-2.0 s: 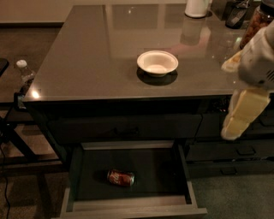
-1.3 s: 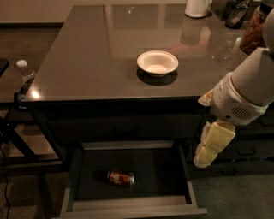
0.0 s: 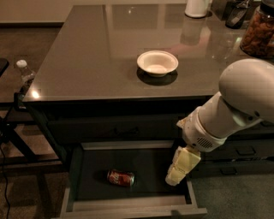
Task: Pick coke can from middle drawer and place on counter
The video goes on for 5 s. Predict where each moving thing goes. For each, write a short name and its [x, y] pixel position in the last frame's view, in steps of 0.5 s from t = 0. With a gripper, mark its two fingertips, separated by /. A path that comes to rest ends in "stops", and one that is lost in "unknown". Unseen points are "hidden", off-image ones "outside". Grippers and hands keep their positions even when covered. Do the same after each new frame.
robot gripper with yellow fingers: [170, 182]/[178, 124] [160, 183]/[168, 130] [150, 185]/[159, 137] [142, 186]/[152, 142] [132, 191]/[141, 150] [123, 196]/[131, 158] [118, 197]/[127, 160] [112, 199]/[123, 163] [110, 200]/[121, 164] [109, 199]/[121, 164] [108, 197]/[120, 164]

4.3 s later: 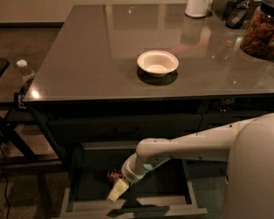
red coke can: [121, 178] [121, 178] [121, 178] [121, 178] [119, 179] [118, 181] [116, 183] [116, 184] [118, 182] [121, 179] [124, 176]
robot gripper with yellow fingers: [110, 200]/[121, 164] [109, 198]/[120, 164] [109, 196]/[120, 165] [109, 196]/[121, 165] [110, 193]/[120, 168] [112, 189]/[120, 173] [113, 187]/[119, 177] [113, 188]/[118, 177] [114, 186]/[120, 176] [116, 184]/[122, 173] [119, 180]/[125, 169]

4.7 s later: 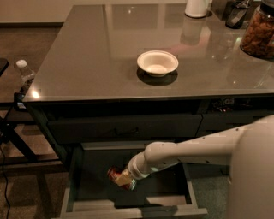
red coke can: [122, 178] [124, 174] [126, 171] [128, 164] [131, 152] [132, 144] [131, 142] [130, 126] [132, 117] [131, 108] [129, 93]
robot gripper with yellow fingers: [117, 183]/[123, 172] [119, 179]/[126, 167] [121, 175]/[127, 163] [122, 169]/[129, 157] [125, 158]/[132, 144] [126, 150]/[133, 135] [125, 148]/[132, 133] [125, 133]/[132, 116] [126, 124]/[133, 106] [125, 116]/[133, 97] [122, 101]/[131, 83]

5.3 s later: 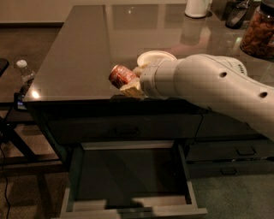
red coke can: [127, 82] [124, 75] [122, 72] [116, 69] [102, 62] [89, 58] [80, 58] [82, 57] [84, 60] [85, 65] [87, 68]
robot gripper with yellow fingers: [121, 90]/[130, 73] [119, 83]/[127, 66] [116, 79]/[124, 63] [110, 75]/[118, 59] [97, 68]/[104, 53] [85, 64]/[91, 49] [76, 64]/[81, 50] [78, 64]/[83, 49] [80, 67]/[85, 52] [82, 72]/[86, 57] [83, 74]/[88, 60]

